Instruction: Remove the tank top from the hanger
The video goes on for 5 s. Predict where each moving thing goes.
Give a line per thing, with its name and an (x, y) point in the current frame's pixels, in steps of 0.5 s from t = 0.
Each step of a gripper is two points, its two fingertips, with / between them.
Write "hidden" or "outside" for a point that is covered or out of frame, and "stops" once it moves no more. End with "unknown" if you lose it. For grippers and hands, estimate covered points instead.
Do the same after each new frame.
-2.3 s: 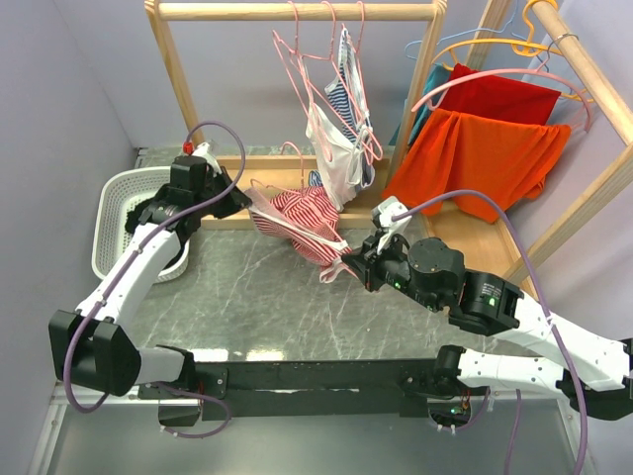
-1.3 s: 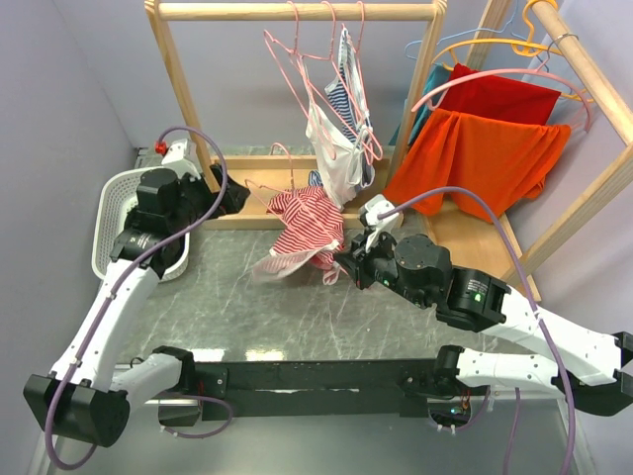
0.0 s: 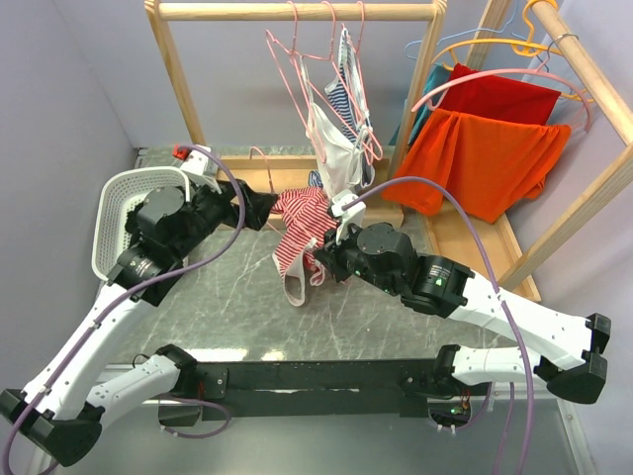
red and white striped tank top: (305, 236) (305, 236) (305, 236) (307, 236) (307, 236) (307, 236) (307, 236) (307, 236) (307, 236) (309, 238) (314, 244)
robot's left gripper: (244, 185)/(276, 195) (261, 182)/(285, 189) (278, 186)/(279, 186) (275, 185)/(276, 185) (275, 186)/(276, 187) (277, 187)/(278, 188) (278, 188)/(280, 189) (279, 189)/(280, 189) (280, 190)/(281, 190) (274, 189)/(275, 189) (260, 186)/(261, 186)
robot's right gripper: (316, 250)/(316, 250) (315, 251)/(315, 251) (314, 251)/(315, 250) (321, 248)/(324, 246) (315, 252)/(323, 246) (314, 243)/(329, 234) (311, 239)/(324, 231) (310, 237)/(315, 234) (314, 234)/(314, 234) (327, 231)/(327, 231) (349, 258)/(349, 258)

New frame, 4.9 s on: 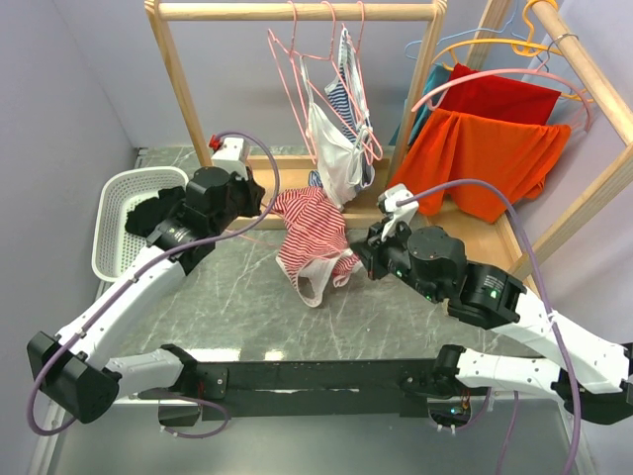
red and white striped tank top: (314, 240) (316, 254) (320, 268) (321, 274) stops
pink wire hanger: (278, 218) (273, 217) (274, 217) (276, 218) (277, 214) (283, 160) (284, 93) (274, 82) (267, 83) stops
robot's left gripper: (261, 189)/(263, 189) (255, 181)/(257, 181) (262, 183)/(263, 184) (270, 189)/(271, 189) (257, 182)/(283, 192) (171, 187)/(209, 174) (204, 208)/(240, 196) (223, 209)/(257, 200) (228, 211)/(262, 203) (232, 212)/(266, 205) (245, 216)/(278, 211)
robot's right gripper: (352, 243)/(352, 243) (340, 286)/(353, 278) (343, 249)/(364, 235) (315, 262)/(331, 246) (319, 256)/(319, 256) (311, 205)/(311, 205) (302, 141)/(302, 141) (298, 111)/(298, 111) (289, 125)/(289, 125) (279, 139)/(304, 133) (358, 158)/(393, 149)

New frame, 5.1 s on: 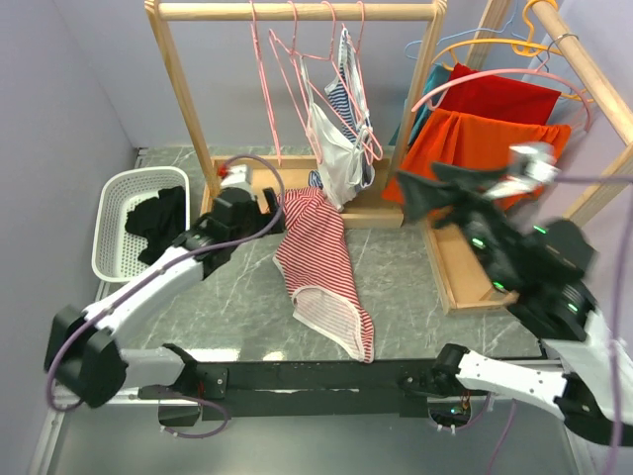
red and white striped tank top: (321, 274) (321, 274) (323, 273) (314, 265) (253, 238) (164, 209) (158, 189) (148, 216) (150, 225) stops
robot's left gripper: (252, 221)/(285, 217) (297, 249)/(328, 248) (319, 248)/(332, 247) (309, 250)/(309, 250) (250, 217)/(250, 217) (143, 156)/(143, 156) (109, 149)/(109, 149) (117, 171)/(118, 171) (162, 200)/(170, 196) (134, 188)/(167, 169) (166, 201)/(197, 189)
robot's right gripper: (390, 168)/(423, 160) (380, 178)/(418, 173) (364, 193)/(399, 187) (375, 207)/(406, 205) (366, 217)/(397, 216) (348, 222)/(380, 219) (355, 222)/(387, 218) (351, 225)/(383, 220) (345, 227)/(377, 223) (359, 191)/(389, 188) (363, 114)/(380, 112)

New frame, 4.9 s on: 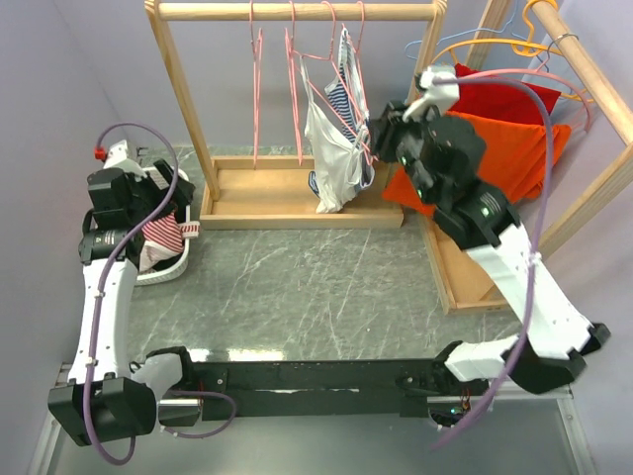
white tank top: (334, 156) (334, 156) (334, 156) (333, 156) (327, 153) (316, 147) (322, 170) (335, 197) (348, 224) (351, 265) (352, 288)
pink wire hanger: (339, 91) (339, 91) (338, 91) (335, 90) (332, 84) (336, 73) (341, 113) (361, 150) (381, 187) (369, 215) (360, 228)
robot's left gripper: (161, 199)/(192, 186) (195, 223)/(224, 214) (202, 226)/(230, 217) (203, 226)/(231, 217) (203, 226)/(231, 217) (204, 226)/(231, 217) (203, 227)/(231, 217) (203, 226)/(231, 217) (202, 220)/(230, 210) (214, 213)/(242, 207) (259, 221)/(286, 223)
robot's right gripper: (370, 121)/(385, 120) (337, 117)/(365, 109) (336, 119)/(356, 112) (340, 123)/(342, 122) (347, 115)/(347, 115) (349, 105)/(349, 105) (353, 145)/(353, 145) (381, 184)/(381, 184) (405, 224)/(405, 224) (395, 261)/(395, 261) (383, 258)/(383, 258)

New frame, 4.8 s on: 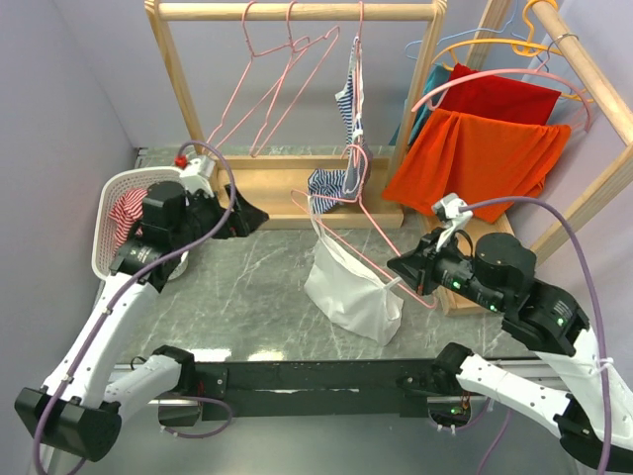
white tank top: (352, 288) (351, 287) (350, 285) (350, 285) (349, 285) (348, 283) (346, 281) (348, 287) (352, 295) (354, 301) (354, 301)
pink wire hanger: (363, 230) (360, 227) (359, 224) (357, 224) (355, 225) (353, 229) (352, 237) (355, 235) (359, 228) (350, 232) (343, 233)
robot's left gripper: (240, 216)/(267, 215) (264, 221)/(293, 223) (274, 218)/(302, 219) (288, 212)/(304, 212) (293, 200)/(302, 200) (298, 201)/(298, 201) (276, 190)/(276, 190) (266, 204)/(266, 204) (270, 218)/(295, 217) (293, 207)/(320, 216) (319, 195)/(342, 207)
robot's right gripper: (387, 260)/(387, 260) (384, 256)/(384, 256) (382, 255)/(382, 255) (375, 256)/(375, 256) (375, 257)/(375, 257) (377, 256)/(377, 256) (378, 266)/(378, 266) (393, 271)/(393, 271) (384, 257)/(384, 257) (373, 260)/(373, 259) (365, 261)/(365, 261)

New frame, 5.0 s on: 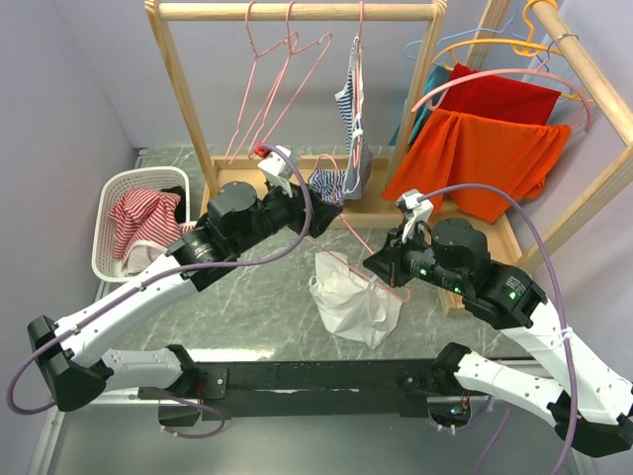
white tank top: (354, 301) (354, 301) (354, 301) (353, 301) (354, 299) (357, 294) (364, 287) (355, 288) (345, 289) (336, 280) (329, 281)
pink wire hanger: (342, 234) (343, 234) (341, 231) (336, 222) (328, 216) (343, 220) (382, 232) (368, 264) (351, 293) (318, 283) (301, 288)
robot's left gripper: (322, 195)/(342, 207) (341, 200)/(341, 200) (335, 197)/(335, 198) (324, 192)/(325, 192) (318, 186)/(318, 186) (315, 187)/(316, 187) (289, 180)/(289, 180) (306, 192)/(313, 193) (299, 202)/(312, 203) (250, 203)/(271, 202) (247, 221)/(266, 219)
robot's right gripper: (365, 261)/(365, 261) (365, 261)/(365, 261) (365, 270)/(389, 256) (369, 300)/(396, 286) (357, 284)/(377, 276) (378, 272)/(378, 272) (395, 269)/(395, 269) (381, 274)/(381, 274) (337, 256)/(337, 256) (291, 247)/(291, 247) (284, 252)/(303, 242)

